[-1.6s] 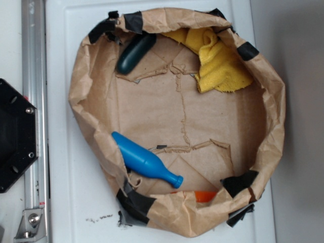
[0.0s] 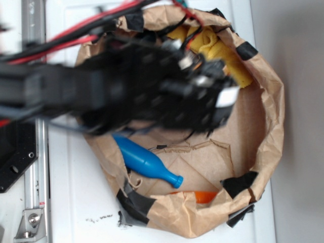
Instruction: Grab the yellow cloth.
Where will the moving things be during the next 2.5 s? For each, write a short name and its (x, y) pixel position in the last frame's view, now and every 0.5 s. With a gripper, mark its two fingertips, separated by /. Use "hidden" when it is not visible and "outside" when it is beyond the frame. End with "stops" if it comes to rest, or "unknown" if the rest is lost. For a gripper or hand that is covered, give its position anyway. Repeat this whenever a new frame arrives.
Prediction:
robot gripper: (190, 109)/(201, 71) (213, 84)/(217, 46) (215, 75)/(218, 44) (213, 65)/(214, 52) (205, 63)/(206, 54) (196, 63)/(197, 54)

